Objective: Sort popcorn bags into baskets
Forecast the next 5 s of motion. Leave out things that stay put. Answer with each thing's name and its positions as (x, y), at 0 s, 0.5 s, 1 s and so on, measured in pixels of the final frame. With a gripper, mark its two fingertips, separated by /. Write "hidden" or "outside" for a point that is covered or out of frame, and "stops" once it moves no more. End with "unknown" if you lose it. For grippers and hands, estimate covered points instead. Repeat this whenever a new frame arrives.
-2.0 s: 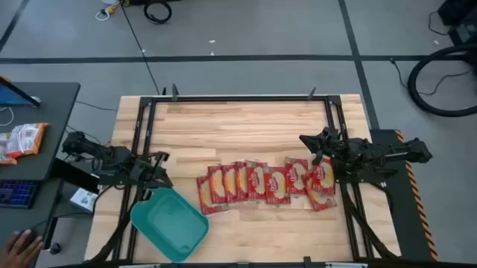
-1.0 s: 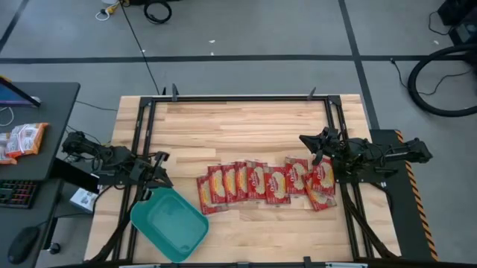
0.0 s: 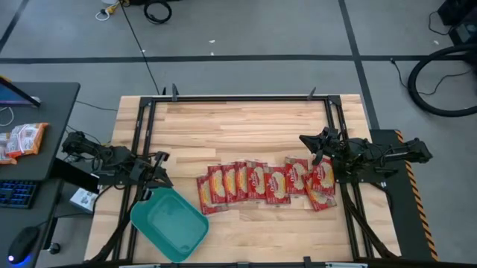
robot's left gripper: (173, 186)/(172, 188) (170, 184)/(169, 186) (168, 183)/(167, 185) (186, 164)/(186, 165) (198, 161)/(198, 162) (205, 160)/(207, 164) (208, 167)/(213, 171) (206, 181)/(214, 185) (211, 182)/(220, 186) (216, 181)/(218, 182) (218, 173)/(218, 173)
robot's right gripper: (299, 136)/(299, 136) (299, 136)/(299, 136) (301, 134)/(301, 134) (297, 140)/(297, 139) (295, 138)/(295, 137) (280, 136)/(281, 135) (263, 147)/(263, 147) (262, 155)/(262, 154) stops

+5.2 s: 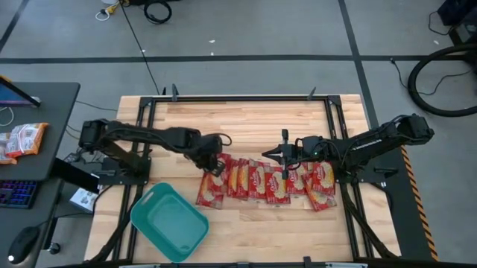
red popcorn bag: (218, 173) (198, 177) (171, 201) (173, 206) (175, 211) (177, 216) stops
robot's left gripper: (212, 168)/(213, 168) (193, 171)/(193, 171) (172, 195)/(172, 196) (168, 206)/(167, 207) (169, 205)/(164, 210) (188, 193)/(182, 201) (222, 177)/(218, 184) (230, 166)/(233, 170) (236, 171)/(242, 173) (237, 180)/(243, 182) (238, 175)/(243, 178)

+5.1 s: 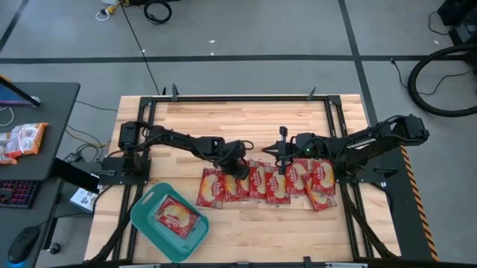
red popcorn bag: (247, 179) (245, 176) (228, 176) (202, 187) (178, 199) (162, 207) (164, 212) (170, 213) stops
robot's left gripper: (239, 175)/(243, 177) (242, 176)/(242, 176) (224, 172)/(224, 172) (198, 182)/(198, 183) (167, 193)/(167, 194) (160, 200)/(160, 201) (168, 201)/(165, 205) (198, 188)/(195, 195) (228, 172)/(228, 179) (226, 167)/(229, 172) (225, 159)/(229, 165)

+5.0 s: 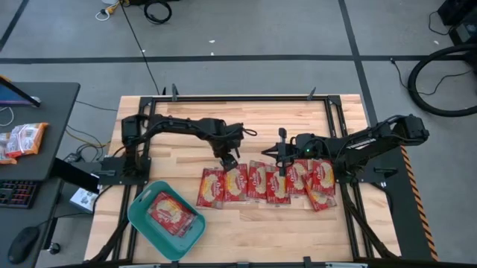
red popcorn bag: (236, 182) (236, 182) (236, 182) (236, 187) (236, 192) (236, 192) (237, 194) (237, 195) (235, 193) (227, 191) (218, 189)
robot's left gripper: (225, 159)/(229, 165) (223, 162)/(228, 170) (224, 166)/(228, 172) (226, 168)/(226, 168) (226, 167)/(227, 172) (227, 170)/(228, 177) (228, 174)/(228, 176) (232, 173)/(232, 173) (228, 174)/(228, 174) (221, 185)/(221, 185) (212, 194)/(212, 194)

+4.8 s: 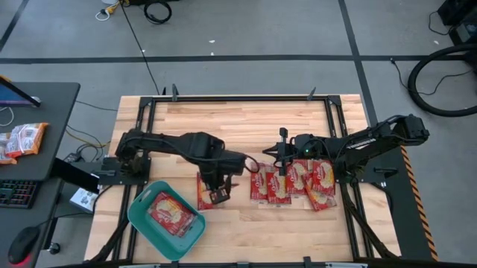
red popcorn bag: (218, 189) hidden (189, 218) (181, 223) (179, 226) stops
robot's left gripper: (216, 188)/(216, 188) (202, 198)/(202, 198) (185, 218)/(185, 218) (175, 228)/(175, 228) (165, 224)/(165, 224) (155, 214)/(155, 215) (160, 208)/(164, 213) (191, 180)/(195, 185) (205, 168)/(209, 175) (199, 166)/(201, 173) (198, 170)/(200, 177)

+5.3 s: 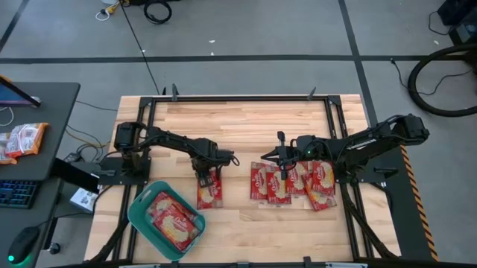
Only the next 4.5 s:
red popcorn bag: (209, 188) (227, 191) (235, 191) (235, 189) (235, 188) (236, 188) (237, 189) (233, 187) (229, 185) (216, 189)
robot's left gripper: (199, 173)/(201, 176) (213, 174)/(213, 174) (219, 174)/(219, 174) (225, 169)/(225, 169) (225, 167)/(225, 167) (228, 167)/(228, 167) (229, 169)/(231, 174) (231, 171)/(233, 177) (228, 177)/(228, 177) (213, 178)/(213, 179)
robot's right gripper: (261, 159)/(261, 158) (261, 159)/(261, 158) (261, 168)/(260, 164) (249, 176)/(247, 168) (249, 182)/(247, 175) (246, 174)/(245, 170) (245, 174)/(245, 174) (243, 174)/(242, 174) (245, 175)/(245, 173) (256, 164)/(256, 160)

